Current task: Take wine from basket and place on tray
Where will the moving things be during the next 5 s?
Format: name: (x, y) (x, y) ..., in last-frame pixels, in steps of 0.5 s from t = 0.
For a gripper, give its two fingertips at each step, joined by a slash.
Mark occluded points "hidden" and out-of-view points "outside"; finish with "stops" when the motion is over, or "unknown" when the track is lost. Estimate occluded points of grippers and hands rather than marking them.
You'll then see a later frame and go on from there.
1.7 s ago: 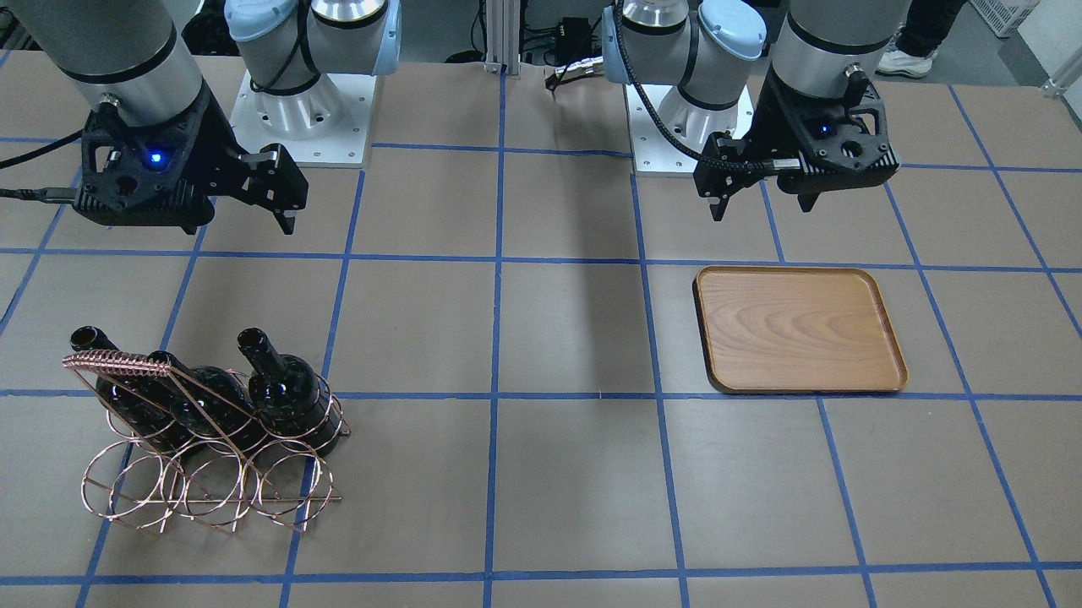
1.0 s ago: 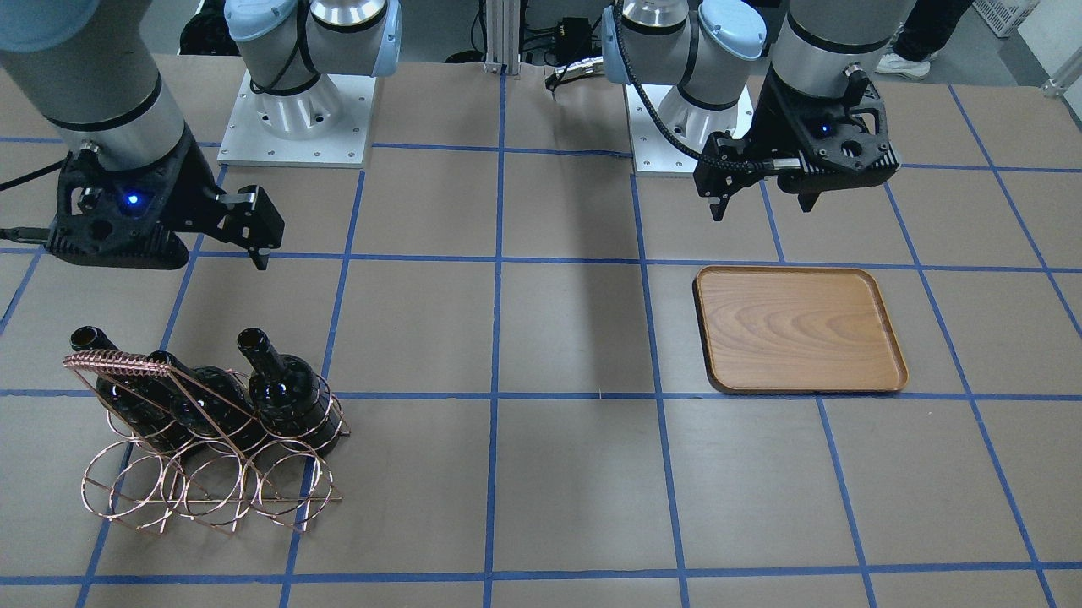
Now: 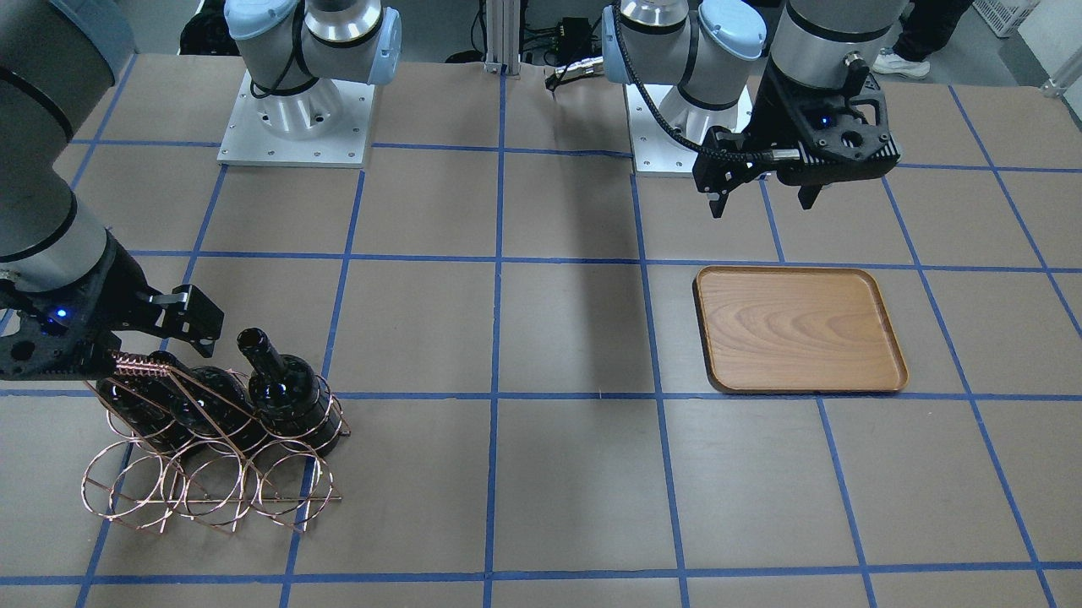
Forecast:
dark wine bottle: (210, 402) (210, 402) (210, 402) (213, 380) (229, 275) (277, 205) (419, 242) (525, 273) (538, 288) (541, 296) (539, 300)
robot's left gripper: (799, 205)/(718, 213) (802, 217)/(721, 226) (808, 212)/(726, 223) (795, 232)/(714, 239) (787, 238)/(705, 242) (774, 262)/(693, 263) (767, 276)/(688, 278) (785, 277)/(706, 280) (837, 272)/(759, 275) (833, 263)/(755, 266) (845, 236)/(765, 243)
robot's right gripper: (207, 350)/(120, 350) (210, 377)/(132, 380) (211, 374)/(151, 376) (195, 367)/(166, 368) (178, 262)/(145, 264) (262, 110)/(229, 111) (459, 165)/(430, 162) (546, 229)/(521, 224) (564, 248)/(540, 243) (555, 261)/(532, 256) (557, 250)/(500, 241)

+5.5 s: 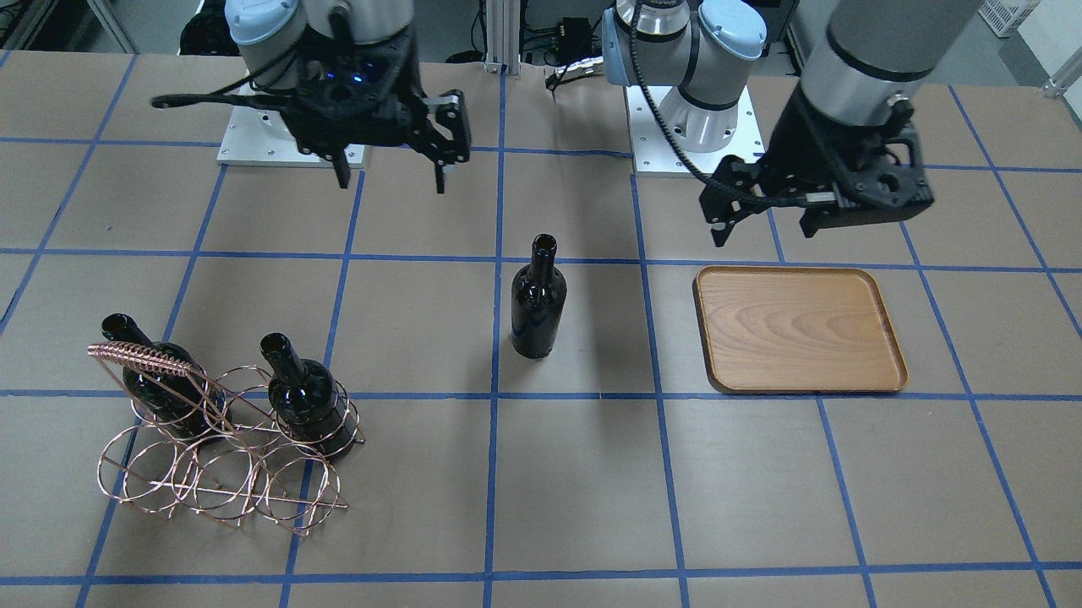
dark wine bottle: (538, 304) (538, 304) (538, 304) (538, 304) (545, 306) (632, 324) (713, 315) (792, 295) (834, 284) stops
robot's left gripper: (802, 229)/(721, 238) (629, 248)/(552, 257) (581, 253)/(514, 259) (575, 259)/(521, 264) (561, 261)/(535, 263) (659, 280)/(632, 280) (865, 273)/(837, 272) (891, 243)/(865, 242) (891, 237)/(867, 236) (894, 239)/(861, 239) (927, 228)/(862, 229)
robot's right gripper: (443, 195)/(356, 189) (324, 188)/(228, 188) (277, 202)/(181, 200) (272, 195)/(176, 193) (280, 194)/(185, 193) (278, 189)/(182, 187) (279, 183)/(183, 181) (277, 170)/(180, 169) (273, 153)/(174, 151) (271, 146)/(172, 144) (264, 138)/(164, 135)

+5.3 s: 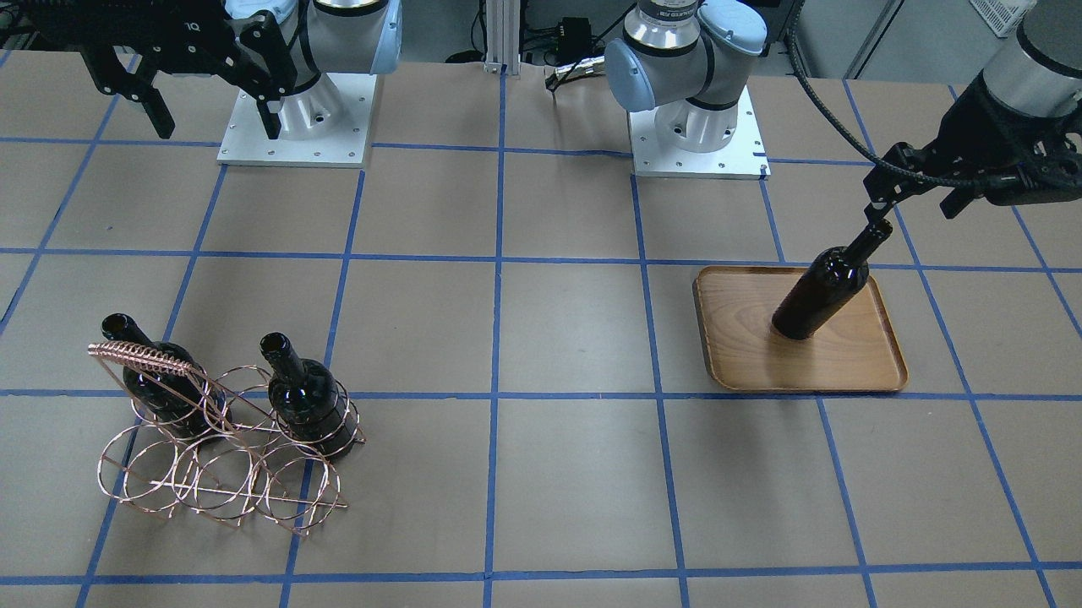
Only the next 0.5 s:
robot's left gripper: (938, 213)/(868, 220) (841, 223)/(768, 239)
robot's right gripper: (274, 141)/(175, 140) (272, 168)/(168, 169)

